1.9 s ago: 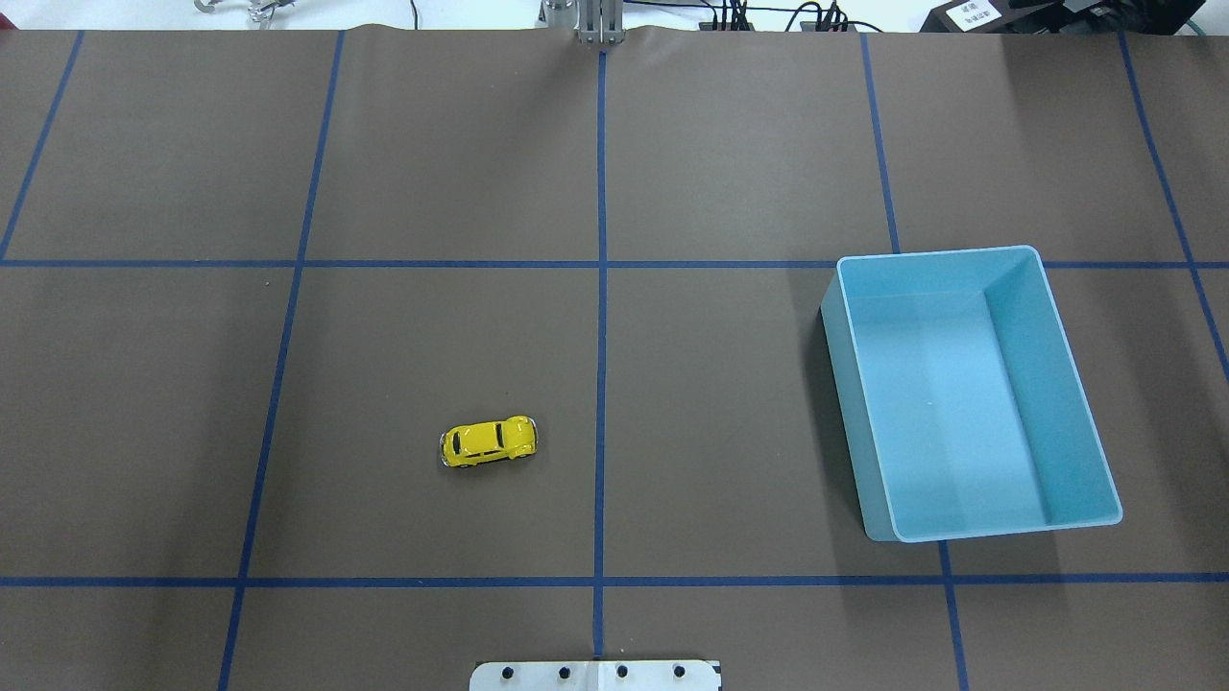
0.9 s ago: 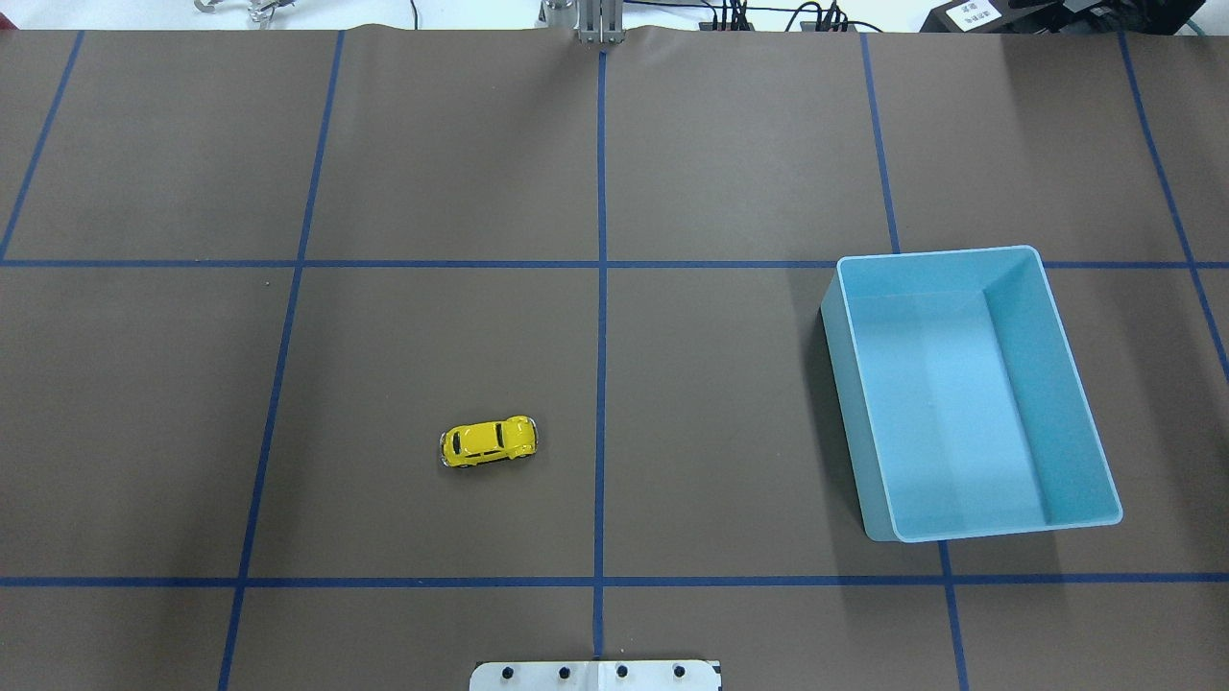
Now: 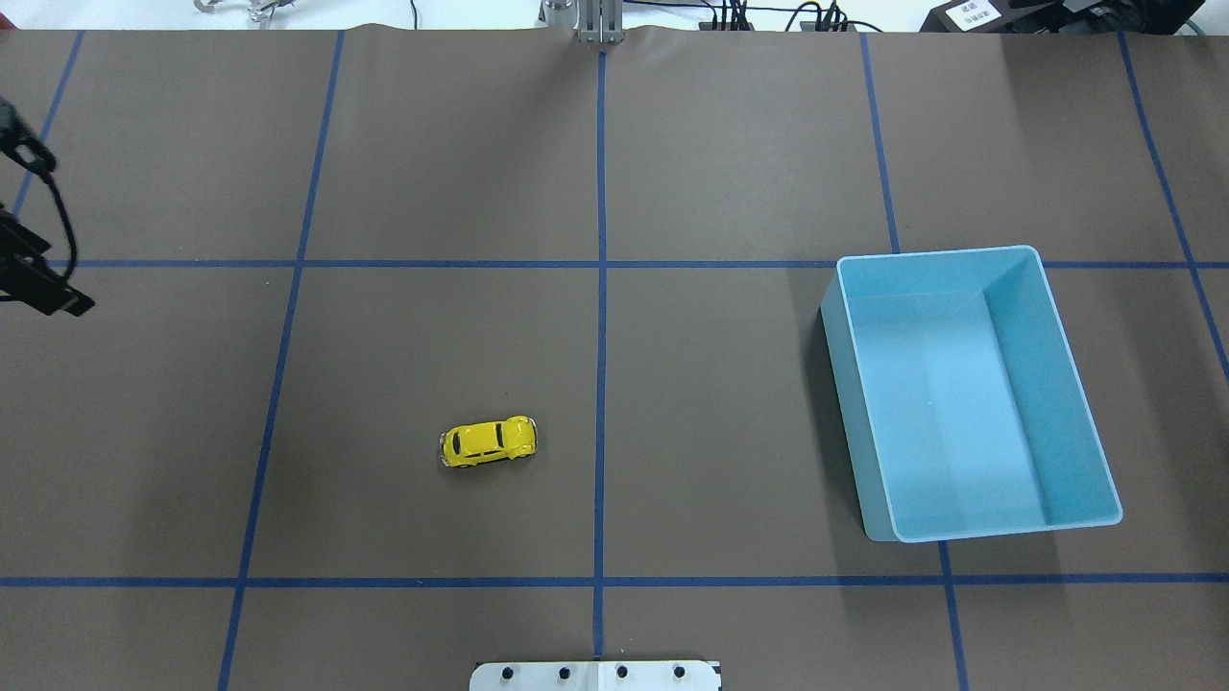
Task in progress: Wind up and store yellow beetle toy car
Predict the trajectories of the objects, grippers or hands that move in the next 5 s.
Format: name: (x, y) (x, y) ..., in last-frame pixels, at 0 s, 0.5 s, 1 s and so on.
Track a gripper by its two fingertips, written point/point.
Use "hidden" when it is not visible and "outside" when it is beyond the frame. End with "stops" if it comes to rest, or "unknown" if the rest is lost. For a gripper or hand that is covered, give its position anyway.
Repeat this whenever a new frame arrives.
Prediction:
robot's left gripper: (58, 256)/(96, 310) (290, 291)/(310, 357) (395, 305)/(409, 380) (452, 311)/(448, 384) (499, 337)/(500, 409) (508, 375)/(511, 446) (509, 389)/(513, 458) (512, 394)/(518, 460) (511, 396)/(519, 459) (510, 402)/(517, 459) (519, 416)/(524, 455)

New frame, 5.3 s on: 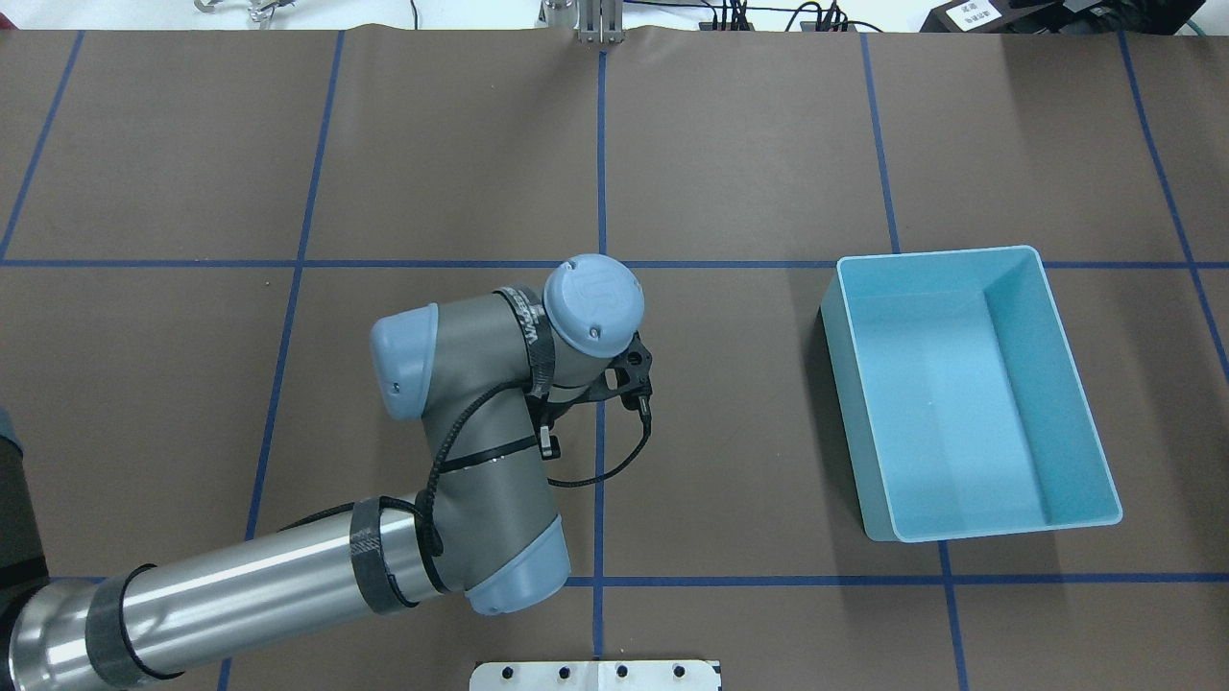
yellow beetle toy car: hidden hidden (336, 288) (323, 302) (315, 310) (306, 314) (297, 317) (286, 320) (274, 323) (259, 326) (247, 330)
robot's left gripper: (509, 384)/(515, 423) (429, 286)/(428, 324) (364, 269)/(358, 305) (347, 290)/(340, 325) (342, 294)/(334, 329) (342, 292)/(334, 327) (331, 299)/(322, 333) (320, 303)/(312, 337) (308, 300)/(300, 334) (294, 306)/(286, 341) (282, 311)/(274, 346)

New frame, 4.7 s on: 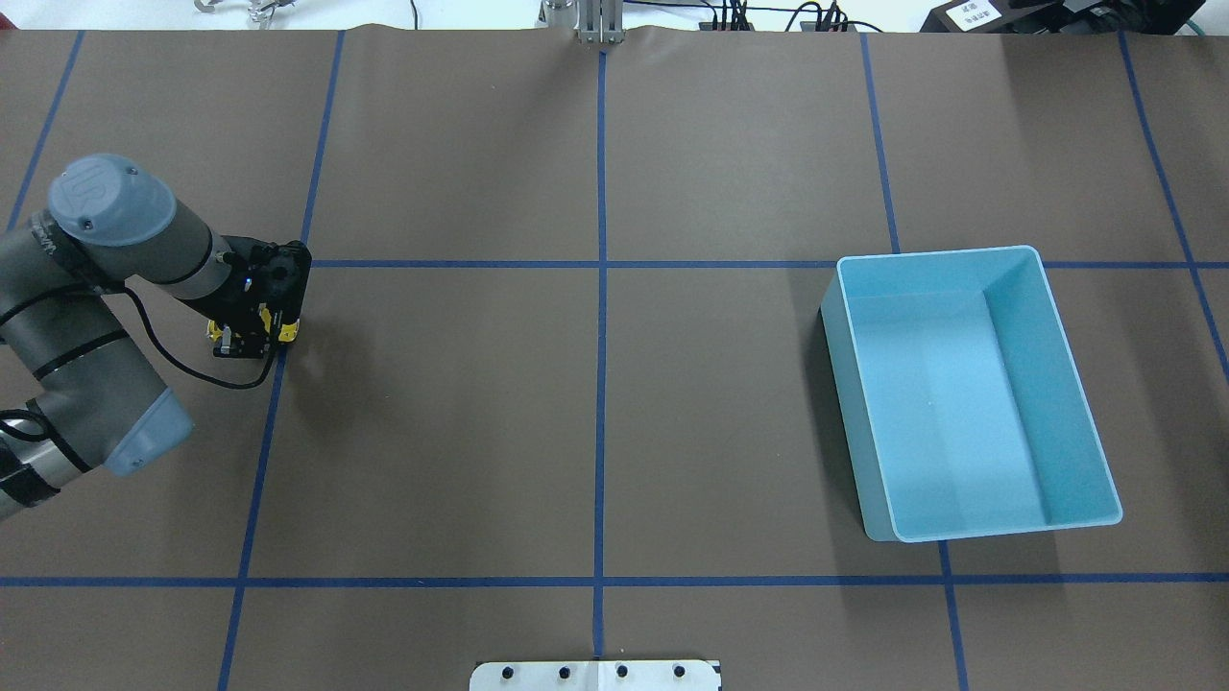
yellow beetle toy car: (253, 328) (241, 332) (235, 333) (225, 336) (212, 340) (200, 343) (186, 347) (174, 348) (187, 349) (352, 347) (560, 349)
robot's left gripper: (288, 310)/(280, 344) (276, 313)/(268, 348) (270, 315)/(262, 350) (259, 319)/(251, 353) (247, 324)/(238, 358) (237, 326)/(228, 361) (223, 330)/(214, 365) (208, 333)/(198, 368) (204, 328)/(190, 372) (201, 316)/(181, 379) (188, 304)/(170, 368)

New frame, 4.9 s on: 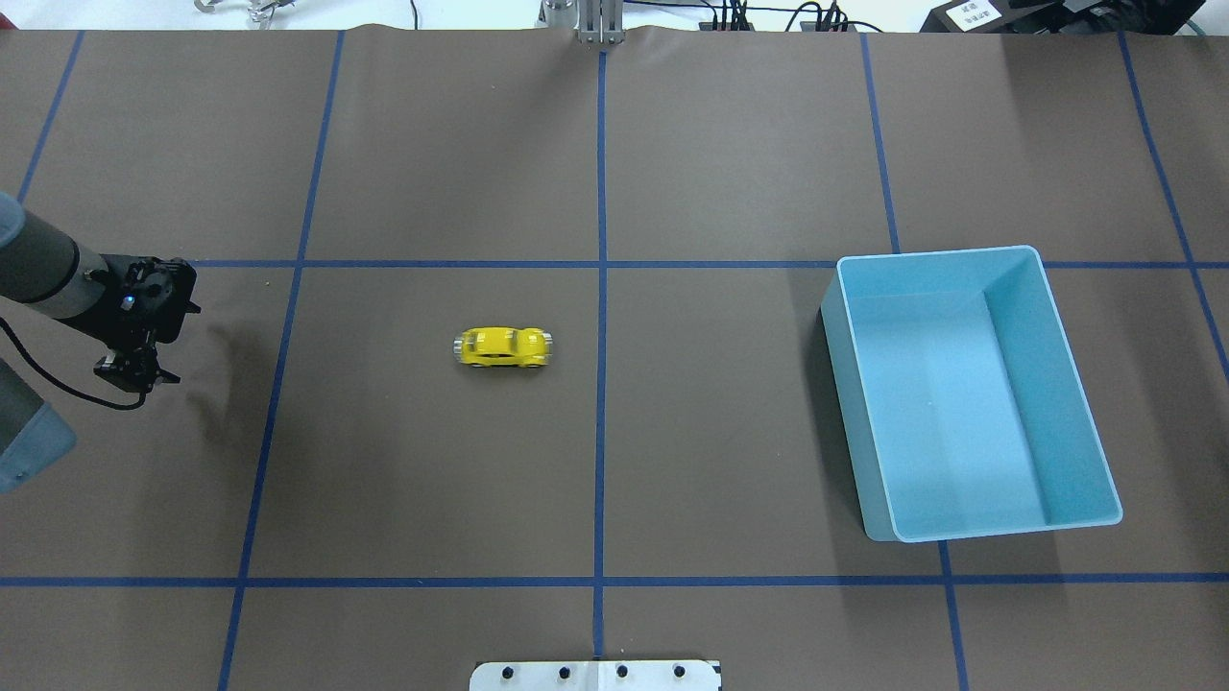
yellow beetle toy car: (503, 347) (746, 353) (766, 353) stops
robot's left gripper: (193, 309)/(175, 373) (167, 290)/(158, 355) (78, 231)/(96, 292) outside outside outside outside outside stops
robot's right gripper: outside outside outside outside outside (1221, 228)/outside (1068, 254)/(1105, 193) (966, 267)/(980, 192) (886, 299)/(891, 224) (830, 366)/(826, 291) (802, 409)/(792, 337)

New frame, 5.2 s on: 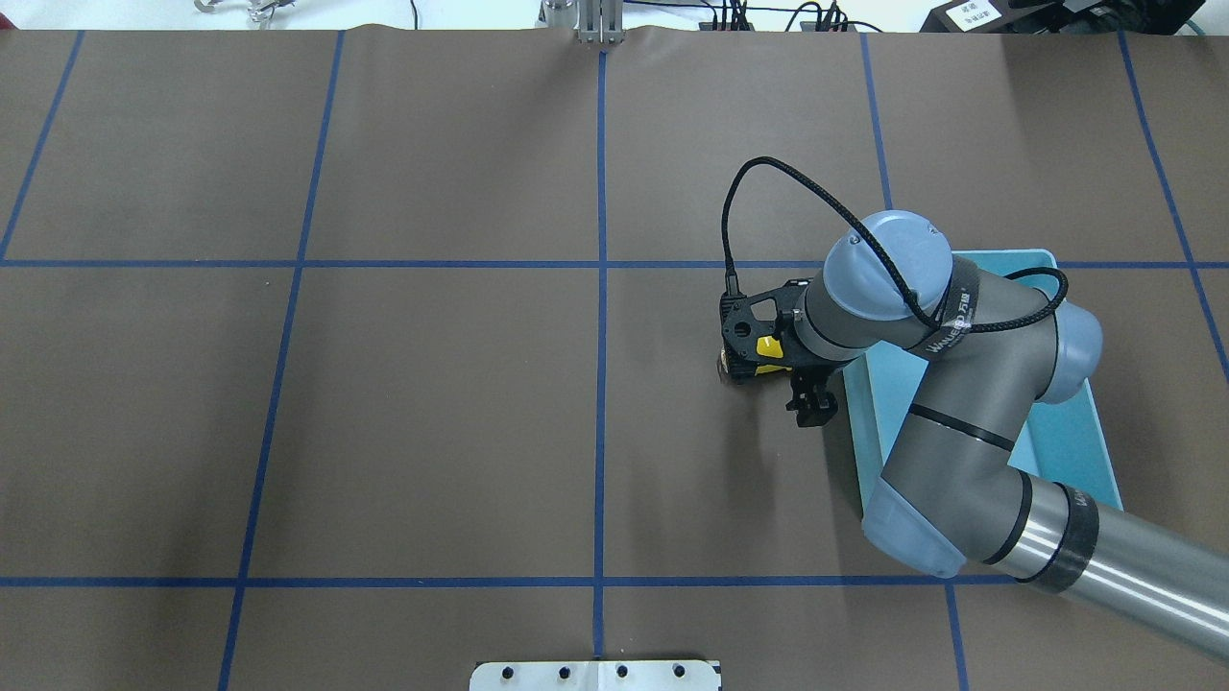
yellow beetle toy car: (766, 353) (766, 353) (766, 353) (764, 352) (757, 348) (750, 343) (768, 303) (810, 262) (867, 312) (924, 361) (933, 383)
robot's right gripper: (802, 405)/(790, 334) (795, 371)/(781, 302) (781, 373)/(766, 306) (779, 385)/(764, 318) (776, 382)/(762, 319) (761, 366)/(756, 333) (725, 327)/(722, 291) (843, 273)/(836, 234) (977, 327)/(963, 287) (961, 378)/(946, 343) (937, 422)/(925, 387)

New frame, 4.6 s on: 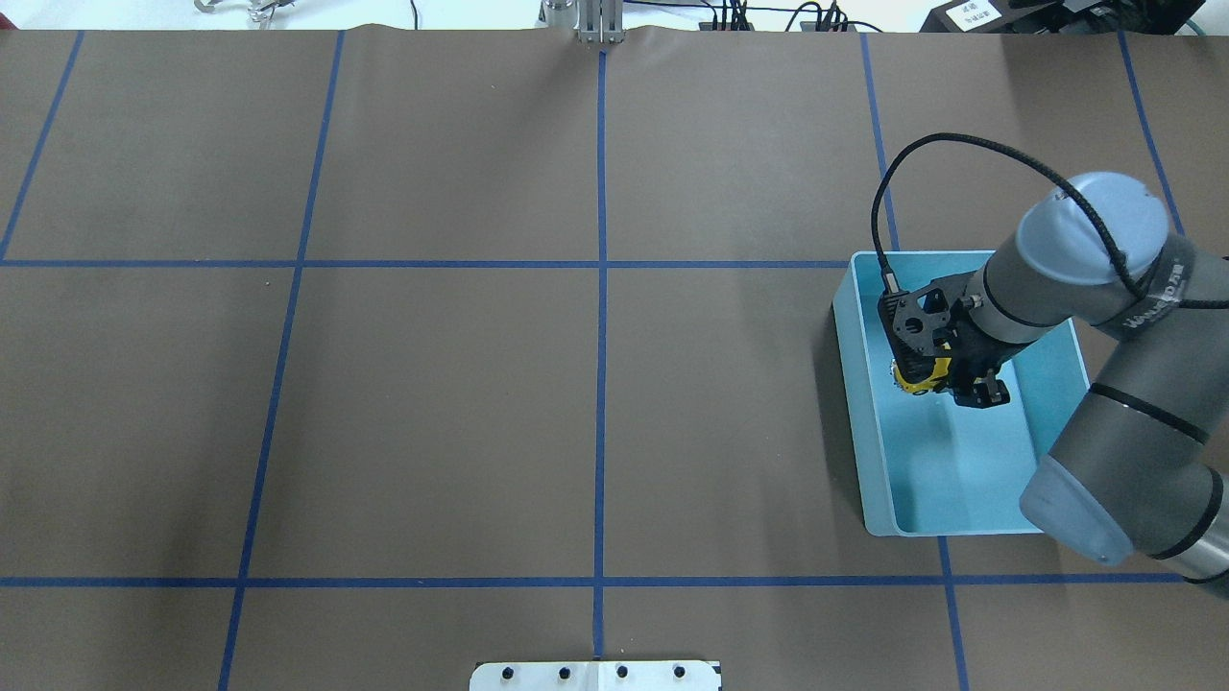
yellow beetle toy car: (937, 372) (931, 386) (926, 399) (922, 409) stops
robot's right gripper: (950, 390)/(936, 354) (938, 427)/(926, 392) (943, 440)/(925, 388) (959, 419)/(939, 346) (1053, 332)/(1056, 249) (1219, 237)/outside outside outside outside outside outside

